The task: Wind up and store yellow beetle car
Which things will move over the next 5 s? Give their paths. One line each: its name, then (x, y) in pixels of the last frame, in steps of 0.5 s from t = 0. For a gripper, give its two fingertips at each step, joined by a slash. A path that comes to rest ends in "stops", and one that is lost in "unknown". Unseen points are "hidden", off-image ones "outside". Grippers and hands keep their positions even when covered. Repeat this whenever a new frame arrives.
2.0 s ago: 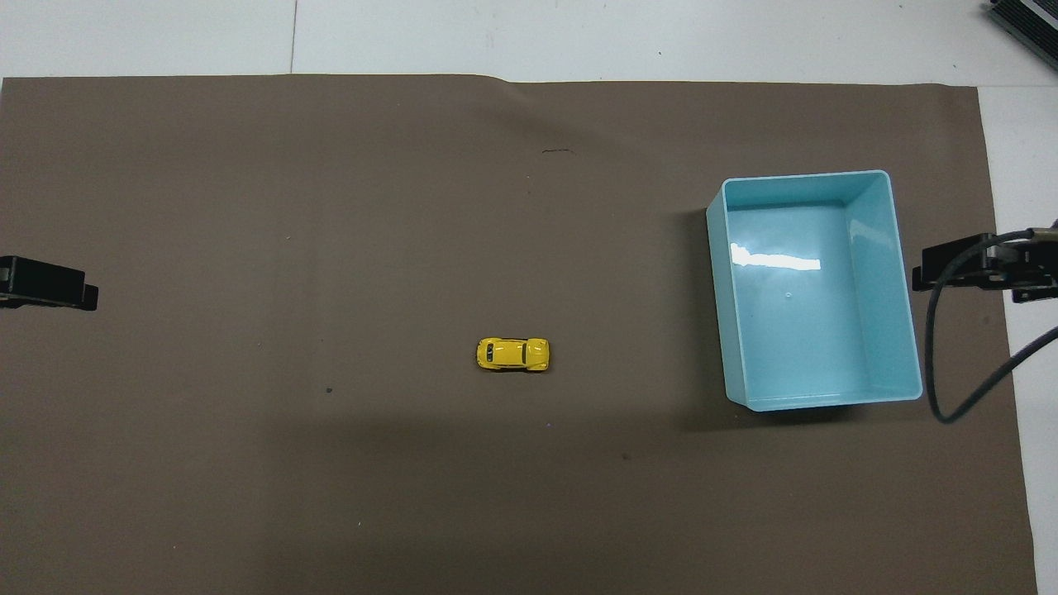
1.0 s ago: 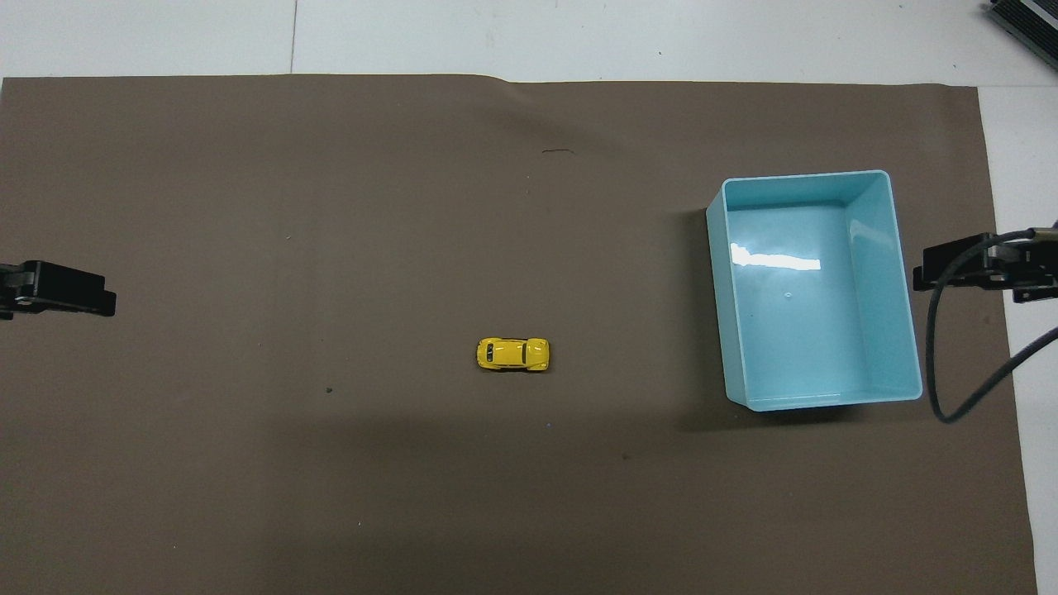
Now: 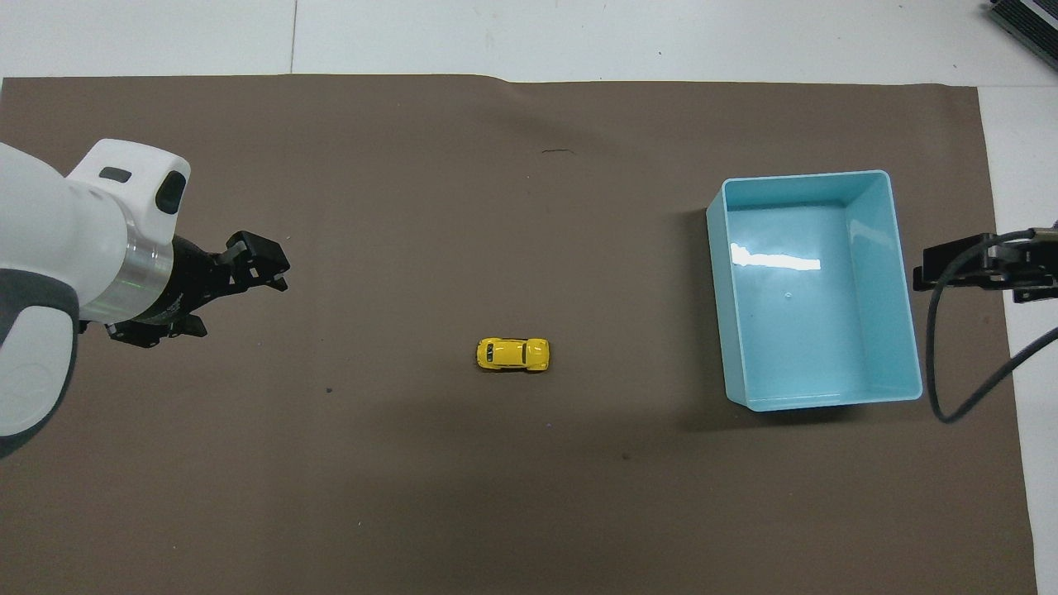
yellow beetle toy car: (512, 354) (512, 354) (512, 354) (512, 354) hidden (512, 354) (512, 354) (501, 351) (469, 341) (448, 337) (423, 334)
robot's left gripper: (275, 280)/(201, 322) (305, 263)/(258, 331) (378, 258)/(365, 331) (467, 284)/(464, 349) (507, 314)/(507, 375) (510, 323)/(512, 381) (510, 335)/(512, 360) (502, 333)/(503, 358) (461, 323)/(464, 347) (419, 316)/(423, 340) (395, 292)/(401, 335)

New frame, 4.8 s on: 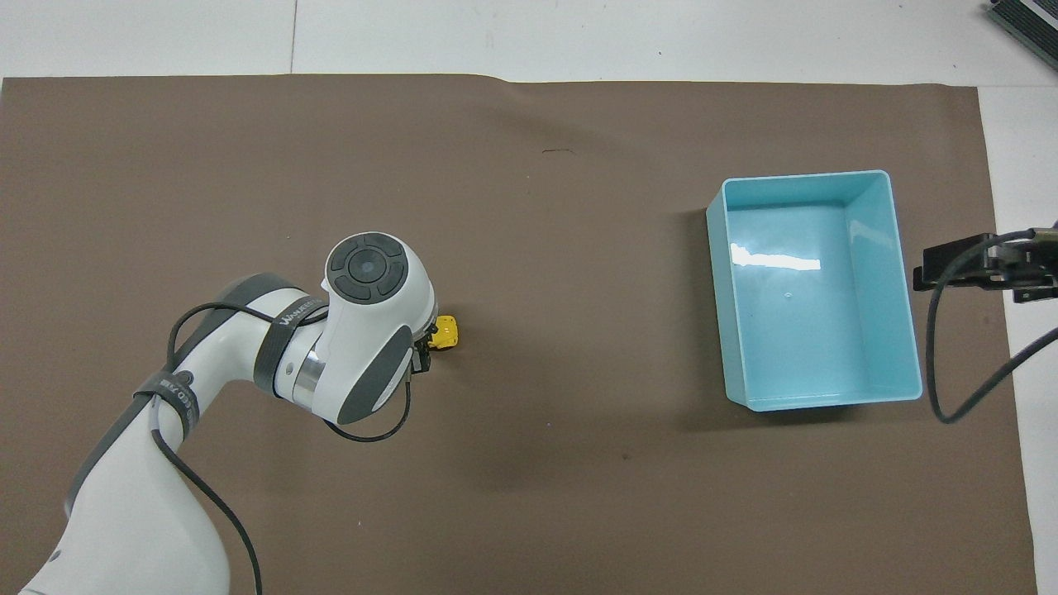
yellow beetle toy car: (422, 334) (427, 334) (618, 320) (675, 312) (680, 313) stops
robot's left gripper: (407, 312)/(411, 339) (383, 257)/(393, 318) (376, 252)/(387, 313) (358, 238)/(364, 300) (321, 197)/(317, 263) (283, 181)/(258, 246) (248, 181)/(202, 236) (208, 195)/(144, 235) (176, 233)/(98, 245) (168, 263)/(83, 263) (136, 276)/(41, 274)
robot's right gripper: (1016, 291)/(922, 280) (1016, 291)/(922, 280) (1016, 291)/(922, 280) (1016, 291)/(922, 280) (1015, 290)/(921, 280) (1016, 291)/(922, 280) (1008, 290)/(914, 281) (1002, 288)/(908, 283) (990, 276)/(901, 296) (941, 269)/(862, 314) (925, 251)/(863, 319)

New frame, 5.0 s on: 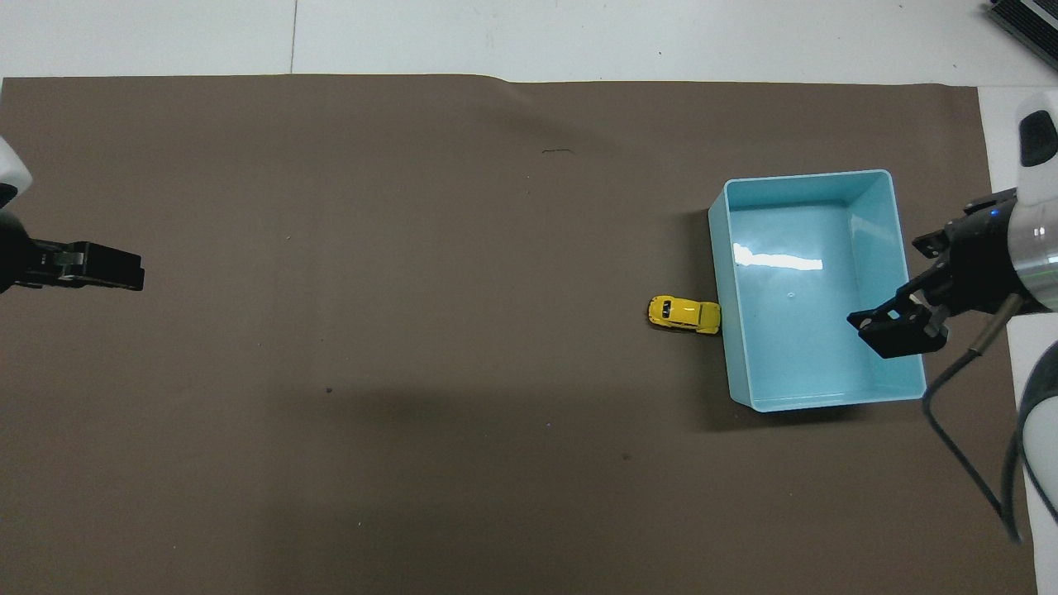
robot's left gripper: (134, 276)/(39, 275) (115, 287)/(17, 287) (115, 287)/(16, 287) (118, 290)/(20, 289) stops
robot's right gripper: (924, 251)/(862, 319) (891, 247)/(843, 327) (884, 244)/(845, 329) (835, 242)/(820, 329) (799, 239)/(793, 323) (775, 237)/(772, 315) (748, 238)/(745, 310) (738, 250)/(735, 319) (710, 264)/(708, 329) (699, 269)/(697, 332) (701, 273)/(698, 335)

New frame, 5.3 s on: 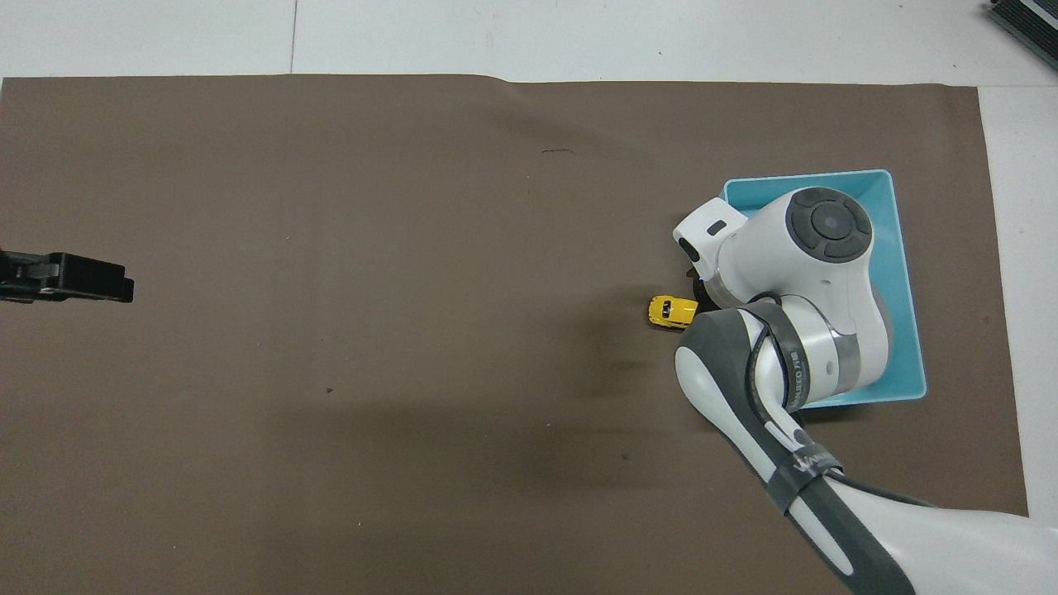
yellow beetle toy car: (684, 314) (684, 314) (684, 315) (684, 317) (684, 313) (679, 299) (676, 290) (690, 288) (732, 289) (791, 293) (824, 303)
robot's right gripper: (695, 276)/(691, 336) (686, 282)/(682, 339) (685, 290)/(682, 346) (683, 305)/(681, 335) (681, 301)/(679, 328) (679, 282)/(677, 310) (673, 273)/(671, 302) (701, 274)/(698, 305) (766, 271)/(767, 301) (804, 279)/(807, 309) (827, 291)/(829, 321)

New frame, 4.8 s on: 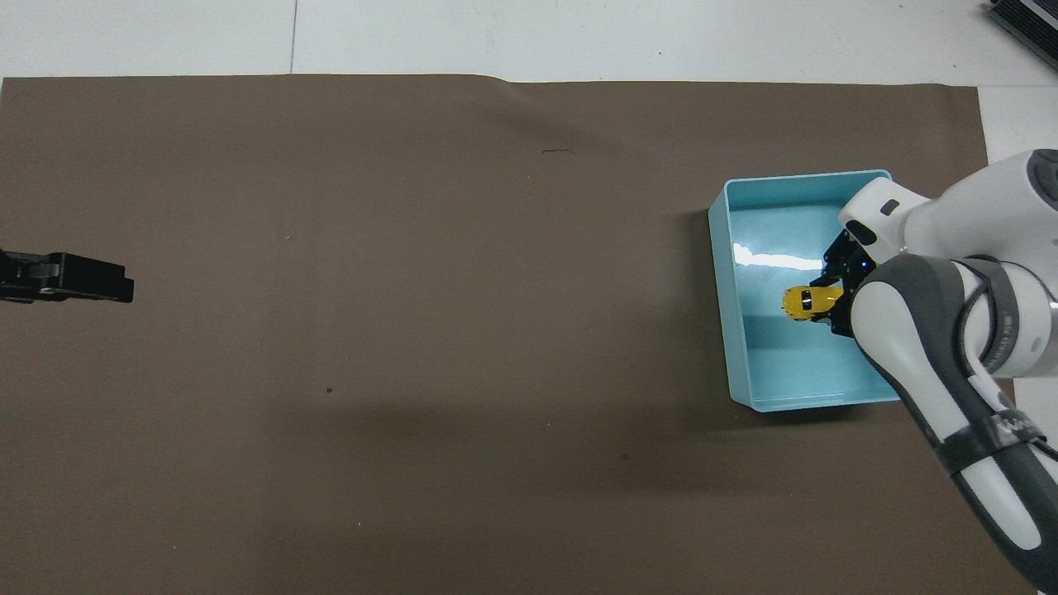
yellow beetle toy car: (822, 302) (828, 304) (829, 309) (828, 312) (822, 311) (814, 315) (809, 321) stops
robot's right gripper: (819, 287)/(822, 317) (826, 295)/(828, 324) (822, 299)/(825, 328) (823, 299)/(827, 328) (814, 296)/(818, 324) (808, 301)/(811, 328) (805, 304)/(809, 331) (807, 292)/(813, 341) (808, 288)/(815, 344) (812, 279)/(820, 336) (828, 264)/(837, 325)

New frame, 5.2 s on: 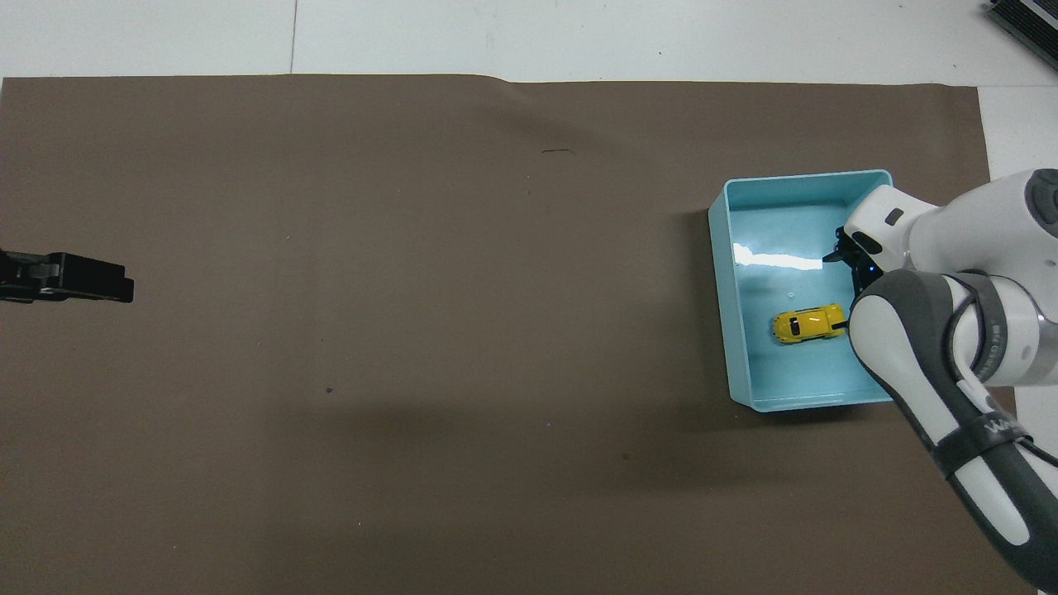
robot's right gripper: (830, 262)/(839, 323) (839, 244)/(847, 307) (846, 233)/(853, 298) (866, 210)/(871, 279) (858, 202)/(864, 273) (867, 198)/(874, 274) (901, 196)/(902, 275) (941, 197)/(924, 278) (972, 214)/(922, 284) (985, 235)/(920, 289) (1001, 262)/(922, 295)

